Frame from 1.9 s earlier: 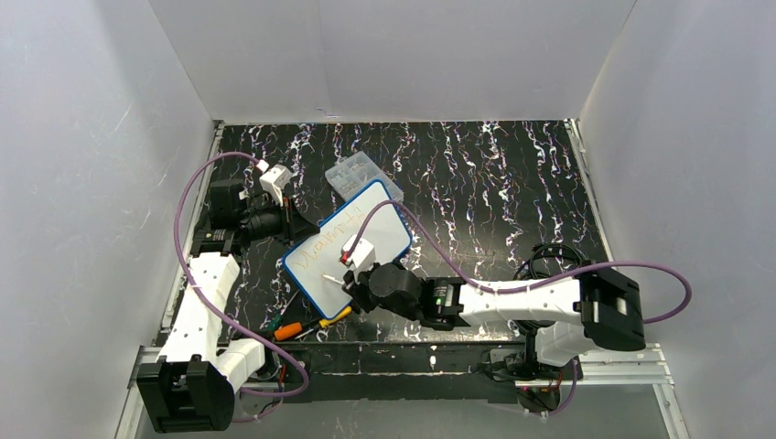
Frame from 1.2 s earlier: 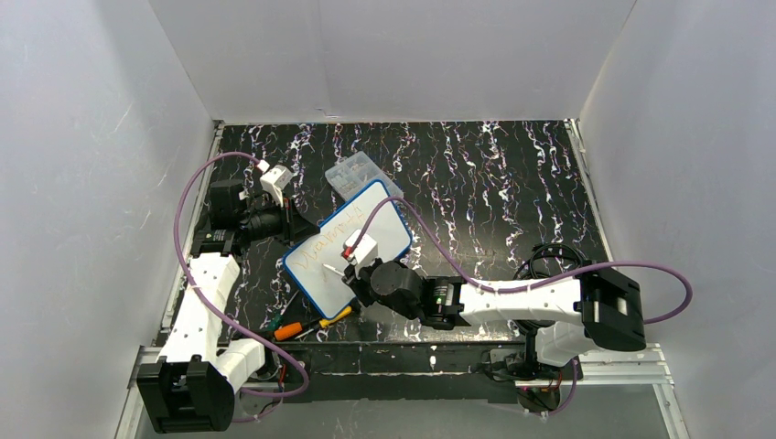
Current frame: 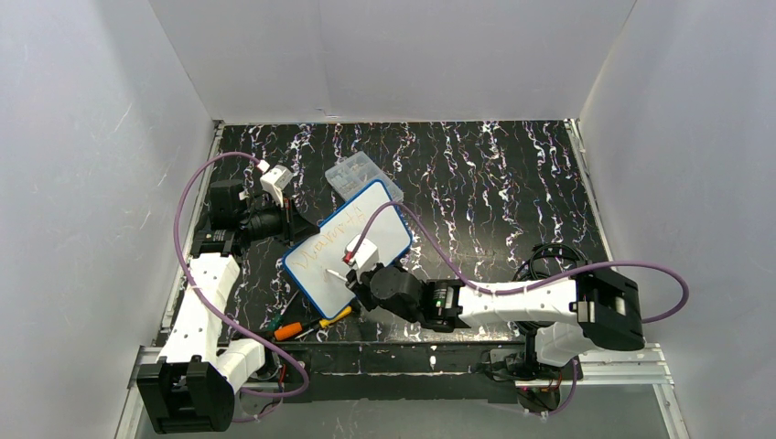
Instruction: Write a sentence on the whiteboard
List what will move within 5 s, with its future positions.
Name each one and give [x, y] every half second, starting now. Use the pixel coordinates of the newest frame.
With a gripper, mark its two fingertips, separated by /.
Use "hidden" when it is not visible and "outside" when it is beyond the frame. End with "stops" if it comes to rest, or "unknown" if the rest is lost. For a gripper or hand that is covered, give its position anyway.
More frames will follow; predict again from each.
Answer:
white marker pen: [348, 280] [349, 286] [350, 287] [351, 282] [353, 282] [359, 280] [362, 278] [362, 274] [363, 266] stops
robot's right gripper: [347, 282]/[349, 280] [349, 287]/[351, 285] [350, 288]/[352, 286] [351, 281]/[353, 279] [352, 285]/[355, 283] [356, 287]/[358, 285] [363, 276]/[365, 274] [361, 275]/[363, 273] [366, 268]/[369, 267] stops

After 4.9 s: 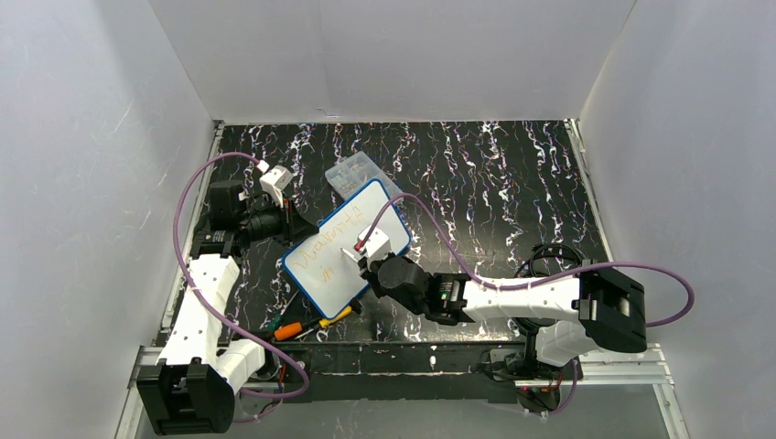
robot's right gripper: [362, 266]/[364, 264] [365, 276]/[367, 274] [370, 278]/[372, 276] [365, 262]/[367, 260] [364, 264]/[366, 262] [370, 281]/[372, 280] [369, 275]/[371, 274] [368, 271]/[370, 269] [371, 274]/[373, 272] [375, 279]/[378, 277] [377, 270]/[379, 269]

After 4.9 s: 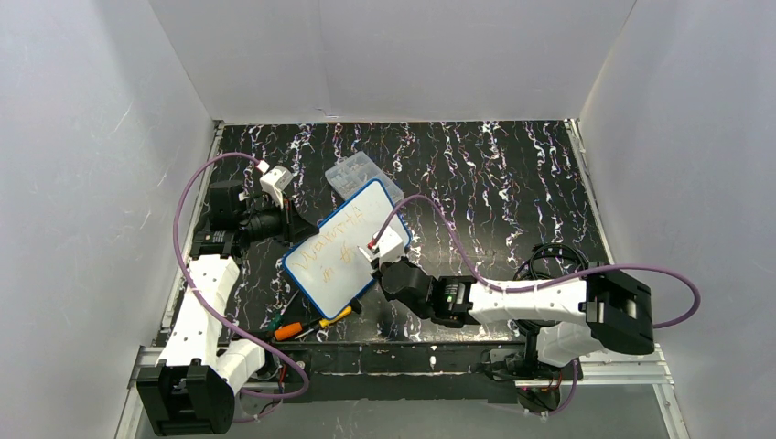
white marker pen: [375, 264] [372, 266] [373, 260] [373, 260] [373, 265] [377, 265] [383, 256] [387, 244] [385, 247] [385, 250] [386, 253]
robot's right gripper: [377, 270]/[379, 268] [375, 272]/[378, 270] [378, 264]/[380, 263] [373, 266]/[376, 264] [375, 274]/[377, 272] [381, 275]/[384, 273] [387, 258]/[389, 256] [389, 251]/[391, 250] [388, 256]/[390, 254] [387, 259]/[389, 258] [393, 262]/[395, 261]

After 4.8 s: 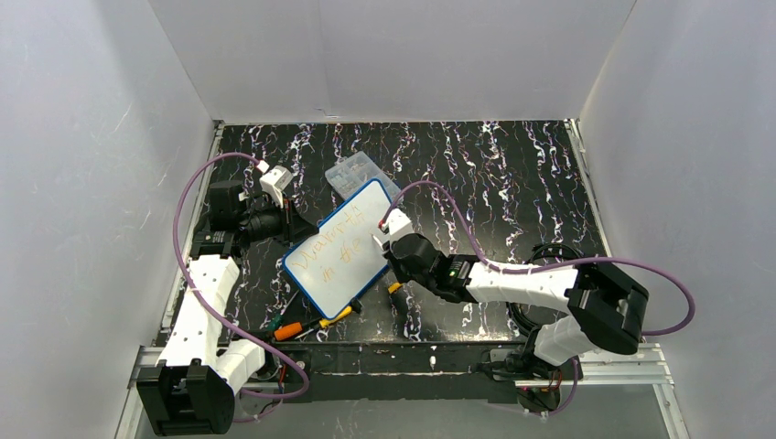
white marker pen: [386, 252] [386, 256] [387, 255] [389, 251] [390, 248] [390, 248] [392, 249] [394, 244] [394, 246] [397, 246] [399, 241]
robot's right gripper: [390, 260]/[392, 259] [393, 265]/[395, 263] [391, 270]/[393, 269] [397, 256]/[399, 254] [393, 256]/[395, 255] [394, 262]/[396, 260] [398, 261]/[400, 260] [399, 254]/[401, 253] [399, 258]/[401, 257] [403, 258]/[405, 256] [403, 248]/[405, 247]

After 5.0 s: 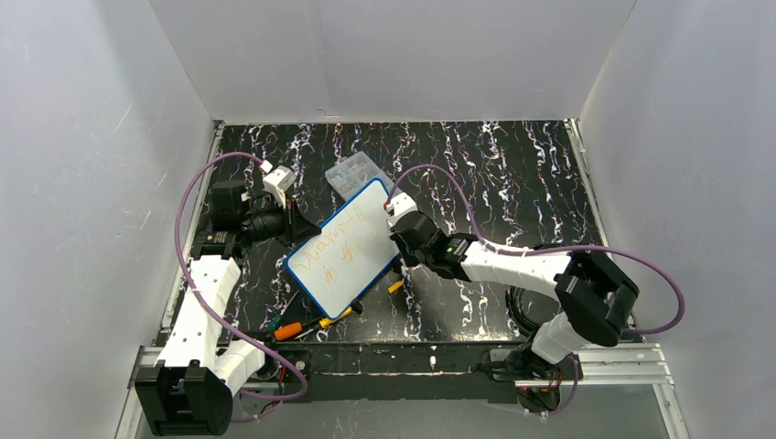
white marker pen: [399, 240] [399, 245] [398, 244] [398, 242] [399, 240] [399, 242] [403, 242] [402, 244] [401, 245] [403, 245] [417, 245]
robot's right gripper: [402, 249]/[405, 247] [405, 259]/[407, 257] [403, 256]/[405, 255] [403, 252]/[405, 250] [404, 248]/[406, 247] [405, 253]/[407, 252] [407, 255]/[409, 253] [409, 256]/[412, 255] [410, 258]/[412, 257] [410, 258]/[412, 257] [417, 256]/[419, 255]

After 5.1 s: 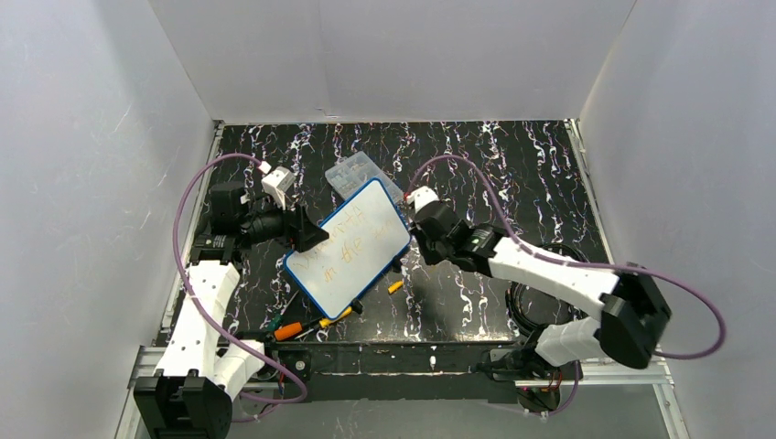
white marker pen: [421, 245] [434, 275] [417, 311] [421, 325] [423, 323] [423, 307] hidden hidden hidden hidden hidden
robot's left gripper: [311, 224]/[328, 233] [311, 195]/[336, 216] [381, 271]/[383, 305] [404, 309]/[403, 334] [411, 322]/[411, 326] [405, 327]/[405, 330] [411, 313]/[412, 316] [418, 309]/[419, 311] [409, 292]/[424, 310] [391, 290]/[406, 306] [392, 289]/[400, 298]
robot's right gripper: [422, 249]/[425, 248] [428, 278]/[430, 276] [417, 321]/[419, 319] [417, 334]/[417, 333] [416, 334]/[417, 333] [410, 316]/[419, 308] [411, 309]/[427, 301] [418, 294]/[423, 293] [427, 283]/[428, 283] [459, 248]/[462, 248] [469, 240]/[471, 240]

